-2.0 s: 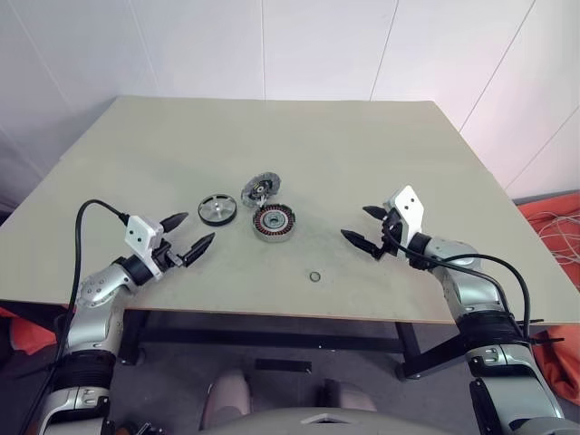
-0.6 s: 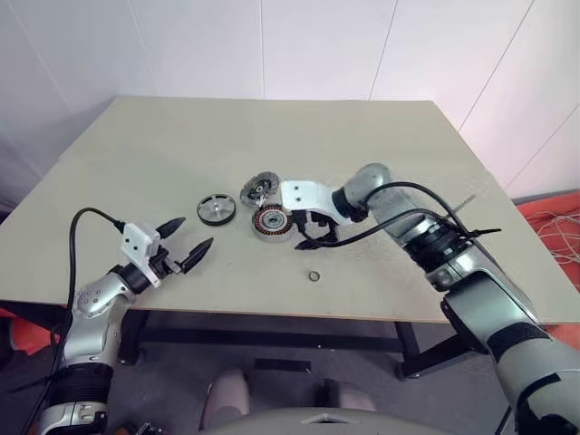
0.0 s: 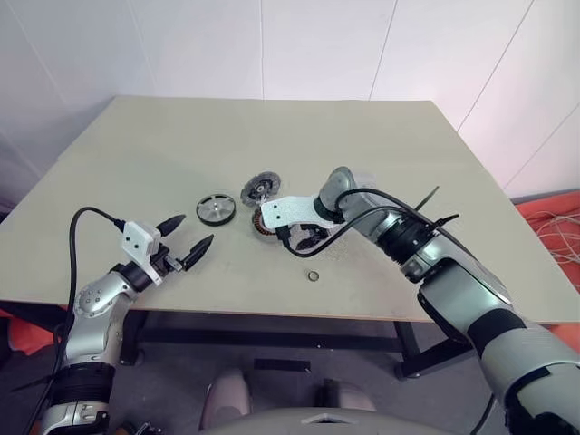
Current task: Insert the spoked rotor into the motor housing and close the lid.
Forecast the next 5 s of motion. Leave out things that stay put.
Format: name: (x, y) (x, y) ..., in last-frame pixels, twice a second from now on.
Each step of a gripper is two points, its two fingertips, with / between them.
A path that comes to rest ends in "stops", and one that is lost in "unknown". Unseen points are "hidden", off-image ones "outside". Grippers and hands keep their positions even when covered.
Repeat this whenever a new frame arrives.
motor housing with hinged lid: (267, 209) (278, 208) (269, 210) (267, 222) stops
small metal ring: (314, 276) (314, 276) (314, 276) (314, 276) (314, 276) (314, 276) (314, 276) (314, 276) (314, 276) (310, 268) (287, 234)
left gripper: (186, 215)/(214, 235) (188, 212)/(215, 232) (188, 209)/(216, 229) (188, 207)/(217, 227) (188, 208)/(217, 227) (190, 208)/(217, 227) (191, 208)/(218, 227) (193, 219)/(218, 239) (195, 224)/(218, 245) (195, 219)/(219, 240) (195, 217)/(219, 237)
right gripper: (286, 215)/(284, 248) (275, 216)/(272, 237) (268, 220)/(269, 240) (266, 233)/(268, 252) (266, 237)/(267, 255) (276, 229)/(284, 262) (309, 237)/(305, 273) (311, 249)/(307, 285) (311, 262)/(307, 291) (309, 263)/(308, 274) (287, 229)/(284, 239)

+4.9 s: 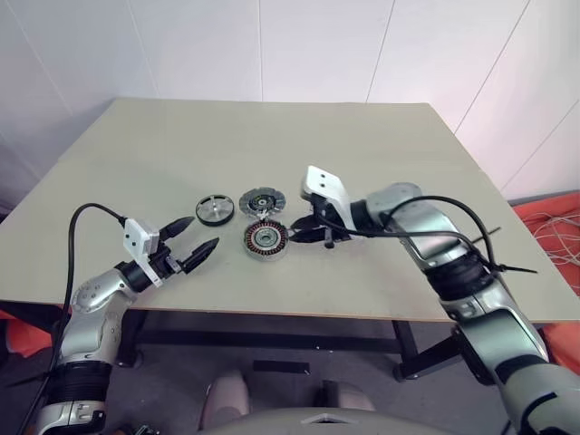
small metal ring: (291, 233) (270, 238) (262, 239) (265, 238) (266, 238) hidden hidden hidden (266, 238) stops
right gripper: (291, 227)/(288, 238) (270, 233)/(267, 241) (262, 234)/(259, 241) (265, 234)/(262, 239) (265, 233)/(262, 239) (262, 227)/(258, 240) (258, 218)/(251, 240) (254, 208)/(245, 241) (261, 223)/(258, 233) (264, 232)/(262, 236) (263, 226)/(262, 231)

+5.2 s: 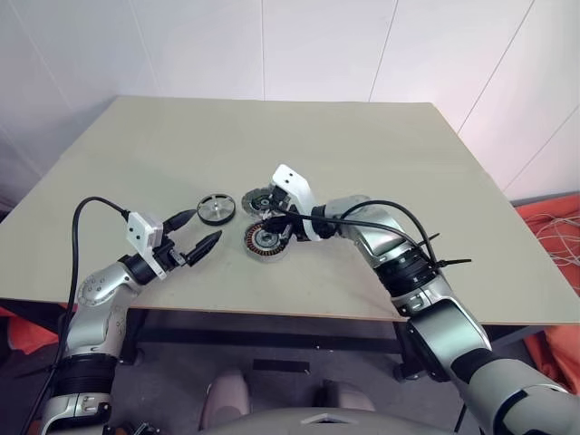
spoked rotor: (217, 209) (217, 209) (217, 209) (217, 209) (217, 209) (217, 209) (220, 209) (224, 207) (225, 205) (227, 203) (219, 210)
left gripper: (197, 210)/(222, 230) (197, 212)/(222, 232) (196, 210)/(221, 230) (193, 211)/(219, 236) (191, 213)/(215, 243) (193, 202)/(209, 232) (200, 192)/(210, 209) (203, 195)/(206, 198) (211, 199)/(211, 204) (219, 204)/(216, 210) (210, 212)/(207, 218)
right gripper: (263, 223)/(261, 227) (264, 237)/(262, 240) (268, 225)/(266, 229) (290, 216)/(285, 237) (309, 215)/(302, 252) (314, 219)/(308, 256) (316, 219)/(310, 256) stops

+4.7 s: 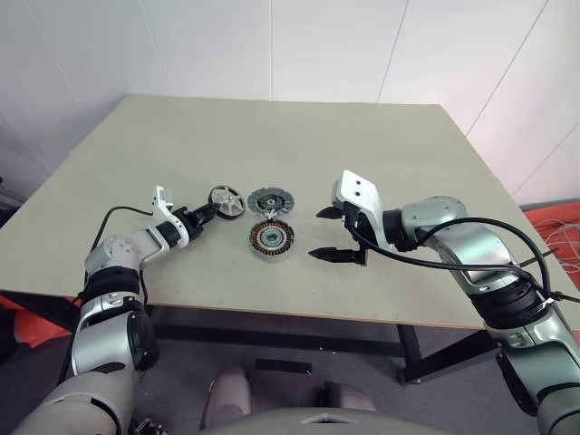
spoked rotor: (227, 202) (214, 215) (237, 213) (264, 215) (273, 217) (274, 220) (274, 226) (274, 230) (273, 233) (271, 235) (265, 235)
left gripper: (219, 204)/(217, 210) (203, 218)/(201, 224) (224, 217)/(221, 223) (250, 219)/(248, 226) (261, 221)/(258, 227) (261, 223)/(259, 230) (262, 228)/(260, 235) (262, 230)/(259, 237) (260, 228)/(256, 240) (257, 221)/(252, 243) (249, 217)/(245, 240)

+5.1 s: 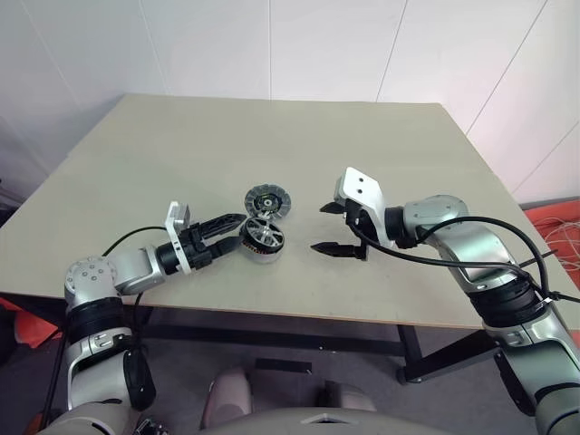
motor housing with hinged lid: (265, 225) (263, 227) (262, 229) (261, 229) (253, 227) (240, 223) (235, 225) stops
spoked rotor: (263, 236) (260, 237) (261, 239) (260, 239) (250, 236) (236, 230) stops
left gripper: (246, 216)/(243, 239) (249, 216)/(242, 240) (253, 219)/(243, 244) (249, 219)/(243, 241) (242, 218)/(237, 232) (227, 217)/(237, 223) (210, 199)/(235, 213) (183, 202)/(207, 209) (155, 205)/(179, 206) (210, 212)/(218, 215) (234, 218)/(237, 221)
right gripper: (319, 210)/(310, 247) (319, 210)/(310, 247) (319, 210)/(310, 247) (318, 211)/(309, 247) (318, 211)/(309, 247) (318, 211)/(309, 248) (317, 212)/(309, 248) (313, 212)/(304, 248) stops

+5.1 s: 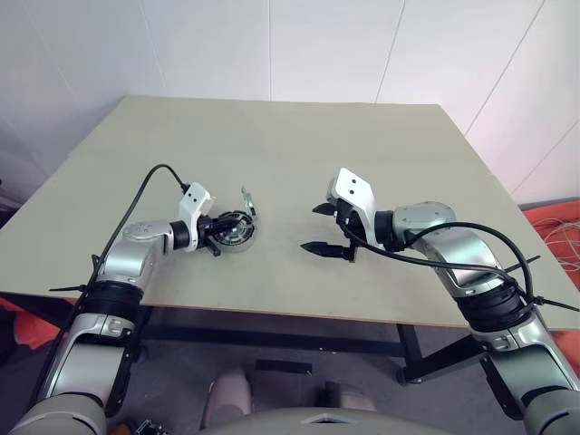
left gripper: (237, 218)/(239, 222) (210, 215)/(213, 218) (177, 210)/(179, 212) (173, 208)/(176, 210) (170, 206)/(172, 208) (167, 204)/(170, 206) (166, 202)/(170, 203) (165, 199)/(169, 201) (164, 197)/(168, 199) stops
right gripper: (312, 210)/(300, 246) (302, 203)/(292, 241) (290, 196)/(282, 237) (262, 204)/(256, 245) (235, 213)/(230, 252) (221, 221)/(219, 259) (226, 225)/(226, 262) (231, 228)/(233, 264) (232, 227)/(235, 261) (234, 225)/(238, 257) (231, 223)/(235, 256)

